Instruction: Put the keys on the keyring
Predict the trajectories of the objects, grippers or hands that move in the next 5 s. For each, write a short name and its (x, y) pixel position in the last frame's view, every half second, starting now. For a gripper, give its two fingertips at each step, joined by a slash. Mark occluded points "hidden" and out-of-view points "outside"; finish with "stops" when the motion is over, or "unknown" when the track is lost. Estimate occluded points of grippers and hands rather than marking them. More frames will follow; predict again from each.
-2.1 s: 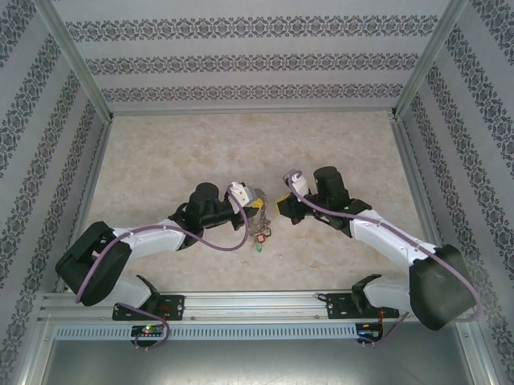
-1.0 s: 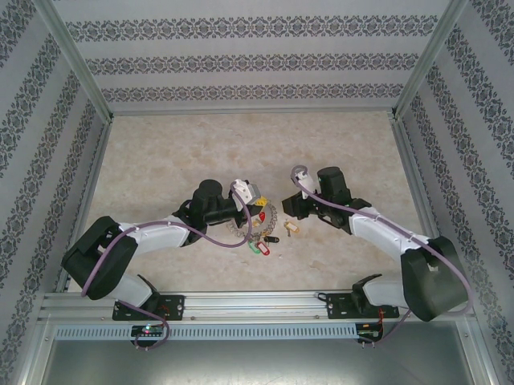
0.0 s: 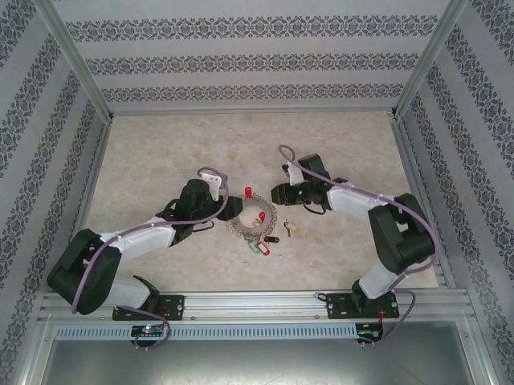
large metal keyring with tagged keys: (254, 217) (254, 217) (252, 216) (252, 201) (251, 182) (250, 163) (250, 159) (250, 157) stops
robot's left gripper: (231, 199)/(242, 201) (222, 223)/(236, 218) (232, 223)/(243, 217) (226, 208)/(240, 202) (221, 171)/(234, 166) (230, 156)/(231, 156) (232, 151)/(233, 151) stops
robot's right gripper: (272, 197)/(278, 197) (265, 204)/(273, 204) (264, 210)/(267, 210) (264, 194)/(264, 194) (265, 166)/(266, 166) (269, 158)/(269, 157) (293, 161)/(299, 156) (270, 189)/(271, 189) (267, 185)/(268, 184) (265, 184)/(268, 180) (263, 185)/(266, 179)

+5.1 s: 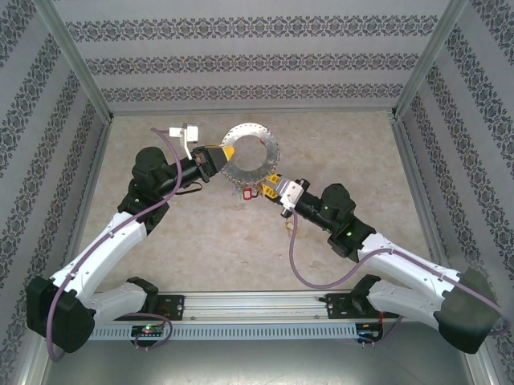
large metal keyring with tagged keys: (250, 154) (249, 153) (249, 151) (248, 150) (248, 149) (248, 148) (247, 148) (245, 158) (242, 183) (240, 212) (249, 226)
robot's left gripper: (231, 148)/(232, 149) (231, 147)/(232, 148) (230, 146)/(231, 146) (230, 145)/(231, 146) (229, 144)/(230, 145) (229, 144)/(230, 144) (228, 143)/(229, 143) (226, 153)/(227, 153) (223, 183)/(226, 181) (219, 216)/(225, 212) (210, 220)/(220, 219)
robot's right gripper: (263, 184)/(267, 179) (266, 180)/(269, 176) (266, 177)/(268, 174) (266, 176)/(268, 173) (265, 175)/(268, 171) (265, 173)/(267, 170) (266, 171)/(267, 170) (268, 178)/(268, 178) (262, 194)/(262, 193) (260, 214)/(260, 214) (263, 224)/(263, 223)

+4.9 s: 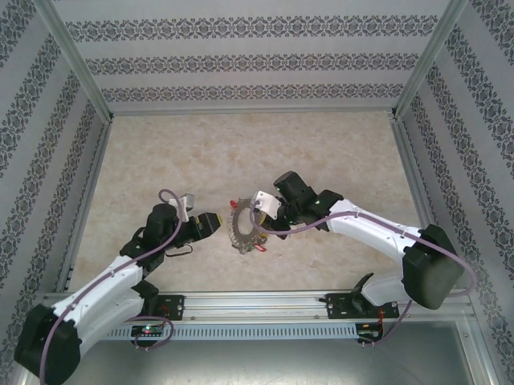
large metal keyring with tagged keys: (246, 225) (260, 227) (255, 229) (256, 228) (256, 226) (256, 225) (256, 224) (255, 224) (256, 225) (261, 218) (256, 210)
robot's left gripper: (211, 223)/(222, 220) (218, 216)/(225, 225) (245, 219)/(248, 231) (254, 216)/(255, 225) (254, 213)/(255, 222) (253, 214)/(254, 223) (253, 215)/(254, 220) (254, 218)/(254, 220) (255, 220)/(255, 221) (261, 211)/(261, 212) (260, 202)/(260, 203)
robot's right gripper: (262, 224)/(263, 224) (259, 221)/(259, 220) (259, 225)/(259, 225) (260, 223)/(260, 222) (258, 221)/(258, 220) (257, 219)/(257, 219) (256, 219)/(256, 219) (257, 219)/(257, 219) (263, 221)/(263, 216) (269, 207)/(269, 204) (265, 209)/(265, 209)

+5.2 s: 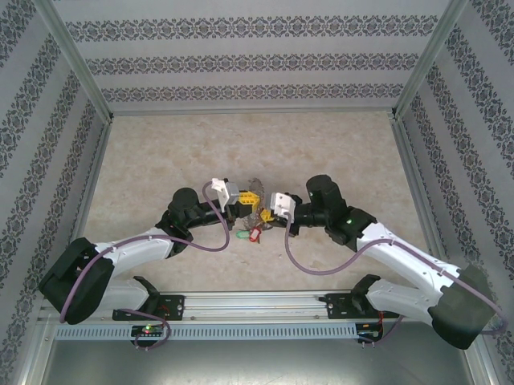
large metal keyring with tagged keys: (254, 206) (250, 206) (246, 206) (242, 206) stops
robot's left gripper: (259, 199)/(260, 200) (256, 196)/(256, 196) (244, 197)/(244, 197) (241, 200)/(241, 200) stops
robot's right gripper: (262, 216)/(262, 215) (291, 196)/(295, 193) (286, 217)/(292, 217) (284, 221)/(290, 221) (287, 222)/(291, 221) (287, 219)/(292, 219) stops

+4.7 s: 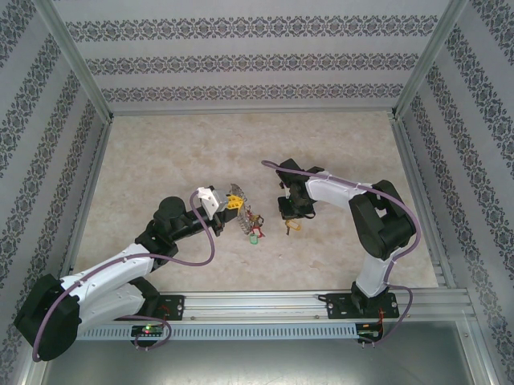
large metal keyring with tagged keys: (242, 210) (241, 209) (240, 210) (240, 211) (244, 211) (252, 216) (258, 219) (257, 217) (256, 214) stops
key with yellow tag: (292, 225) (293, 226) (292, 226) (292, 223) (284, 209) (275, 212) (267, 212) (264, 209) (264, 208) (264, 205) (266, 204)
robot's left gripper: (243, 201)/(243, 202) (243, 202)/(243, 202) (243, 201)/(243, 202) (243, 202)/(243, 202) (249, 204)/(249, 204) (257, 214)/(257, 215) (261, 211)/(261, 211) (261, 210)/(261, 210) (260, 206)/(260, 206) stops
robot's right gripper: (288, 217)/(291, 217) (287, 218)/(290, 217) (287, 218)/(290, 218) (290, 218)/(290, 218) (283, 205)/(284, 204) (275, 208)/(275, 208) (265, 208)/(265, 208) (262, 204)/(262, 203) (261, 203)/(261, 203) (263, 199)/(263, 198) (265, 198)/(265, 198)

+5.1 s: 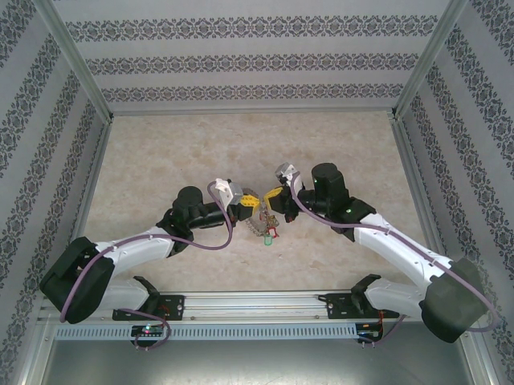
key with yellow tag: (266, 204) (268, 205) (267, 207) (267, 208) (267, 208) (268, 208) (268, 209) (269, 211) (269, 212) stops
robot's left gripper: (259, 203)/(259, 203) (261, 204)/(261, 205) (261, 209)/(262, 209) (262, 208)/(262, 208) (262, 207)/(262, 208) (262, 207)/(262, 207) (262, 207)/(263, 207) (264, 208)/(264, 209) (264, 208)/(265, 208) stops
robot's right gripper: (266, 198)/(266, 197) (267, 199)/(267, 198) (266, 201)/(266, 201) (265, 205)/(265, 204) (265, 203)/(266, 203) (268, 202)/(268, 202) (270, 203)/(272, 201) (272, 205)/(276, 199) (268, 209)/(270, 203) (270, 208)/(270, 208) (268, 214)/(268, 213)

